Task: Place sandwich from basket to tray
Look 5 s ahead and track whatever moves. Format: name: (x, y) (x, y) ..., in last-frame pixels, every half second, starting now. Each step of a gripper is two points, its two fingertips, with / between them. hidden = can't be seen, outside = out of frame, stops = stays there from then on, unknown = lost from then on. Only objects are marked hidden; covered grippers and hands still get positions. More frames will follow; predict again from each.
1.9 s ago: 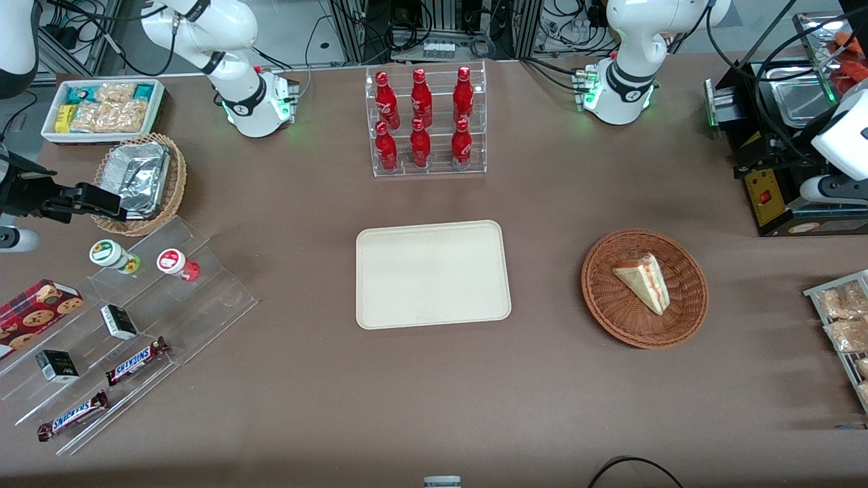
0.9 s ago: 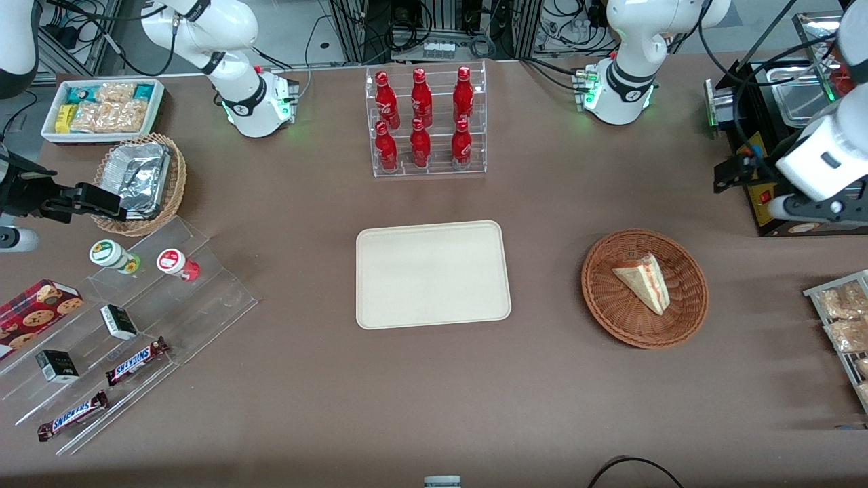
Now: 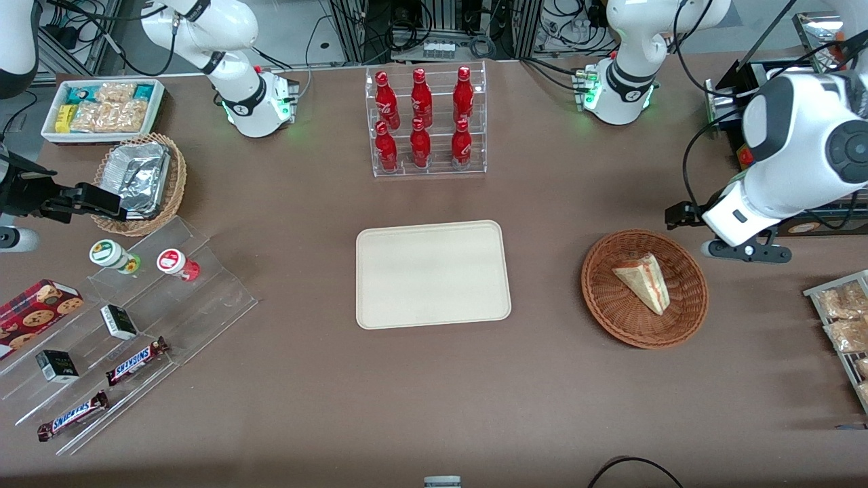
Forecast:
gripper: (670, 226)/(715, 230) (660, 239)/(703, 242) (653, 250)/(692, 246) (642, 265)/(673, 245) (635, 272)/(665, 251) (634, 279)/(664, 259) (629, 284)/(657, 263) (632, 282)/(654, 266) (638, 276)/(646, 270) (651, 271)/(656, 267) (637, 269)/(642, 266)

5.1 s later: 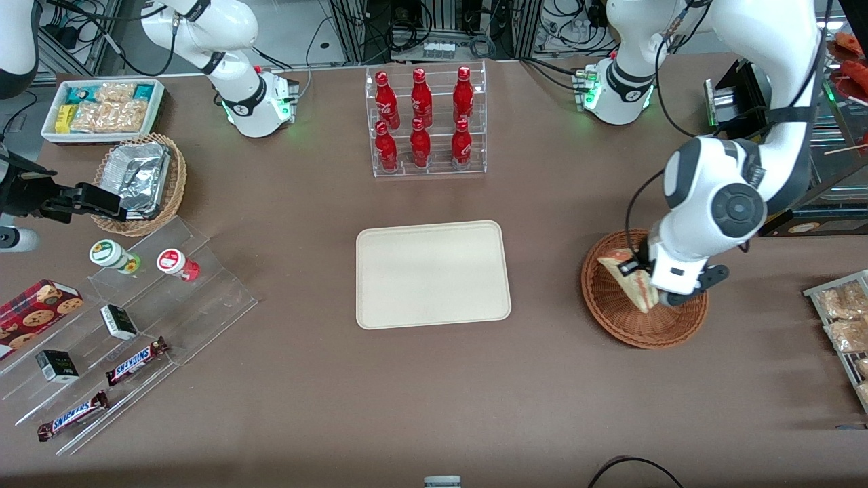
triangular sandwich: (632, 277) (561, 262) (480, 252) (451, 262) (434, 271) stops
gripper: (628, 267)/(633, 264) (558, 248)/(564, 246) (476, 231)/(483, 230) (441, 243)/(447, 242) (427, 255)/(433, 255) (427, 261)/(433, 260) (429, 261)/(434, 260) (425, 262)/(439, 260) (414, 262)/(449, 256) (411, 253)/(449, 246) (419, 243)/(461, 241)

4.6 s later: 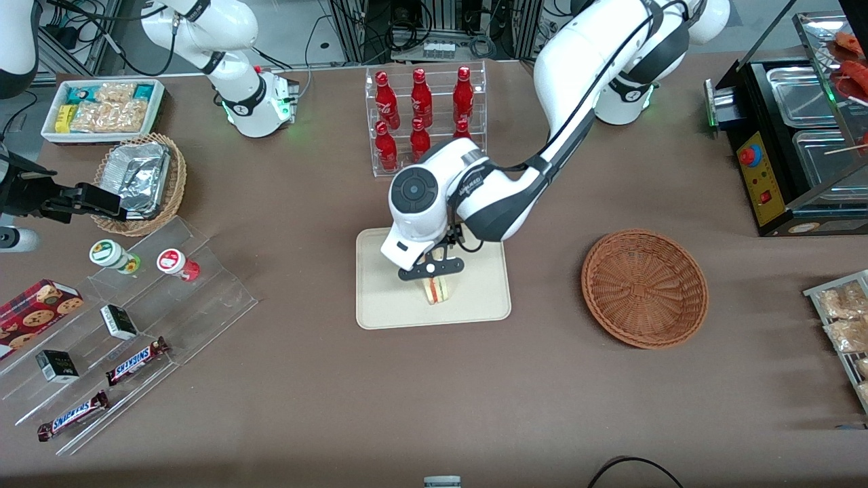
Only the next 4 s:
gripper: (411, 252)/(449, 245) (423, 243)/(465, 242) (507, 257)/(553, 266) (574, 255)/(622, 264) (623, 244)/(673, 253) (656, 216)/(709, 221) (668, 193)/(721, 195) (690, 179)/(744, 178) unknown

